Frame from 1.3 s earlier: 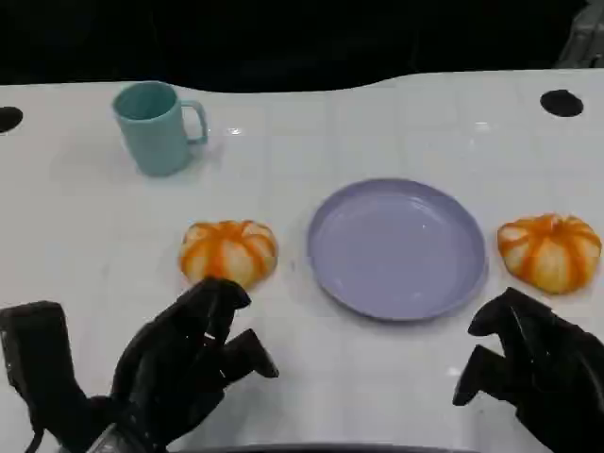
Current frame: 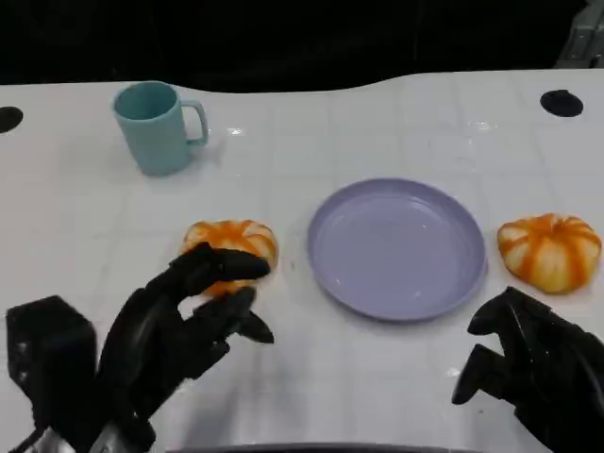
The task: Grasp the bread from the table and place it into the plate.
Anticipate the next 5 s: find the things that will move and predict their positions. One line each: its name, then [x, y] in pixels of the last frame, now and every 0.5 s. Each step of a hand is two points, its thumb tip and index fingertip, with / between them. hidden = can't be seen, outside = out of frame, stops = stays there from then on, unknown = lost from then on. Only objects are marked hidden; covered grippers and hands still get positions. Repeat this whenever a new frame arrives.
orange-striped bread bun: [228, 255] [228, 255] [228, 255] [228, 255] [230, 255] [232, 255] [234, 250] [250, 204] [309, 169] [351, 182] [367, 212]
left robot hand: [267, 268]/[252, 293] [252, 276]/[253, 267] [236, 284]/[254, 242] [221, 292]/[255, 216] [225, 287]/[256, 222] [229, 281]/[258, 228] [231, 274]/[258, 227] [250, 231]/[271, 186] [308, 198]/[327, 152] [348, 207]/[372, 157] [365, 231]/[393, 174]
right robot hand: [470, 330]/[456, 401] [470, 331]/[456, 402] [469, 332]/[455, 404] [469, 333]/[455, 405] [470, 336]/[456, 407] [471, 338]/[456, 409] [471, 340]/[457, 410] [472, 339]/[458, 409] [468, 340]/[454, 411] [464, 342]/[451, 413] [463, 343]/[450, 414]

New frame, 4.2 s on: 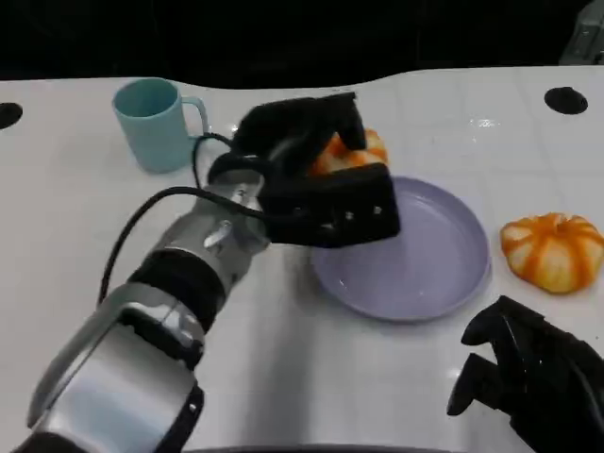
orange-striped bread bun: [341, 164] [357, 194] [373, 224] [383, 254] [384, 262] stops
left robot hand: [338, 193]/[359, 146] [355, 216]/[380, 164] [372, 240]/[402, 181] [386, 250]/[410, 177] [389, 243]/[410, 171] [424, 214]/[414, 142] [373, 165]/[378, 186] [294, 191]/[322, 262] [250, 258]/[286, 330] [243, 293]/[277, 365] [246, 311]/[276, 383]

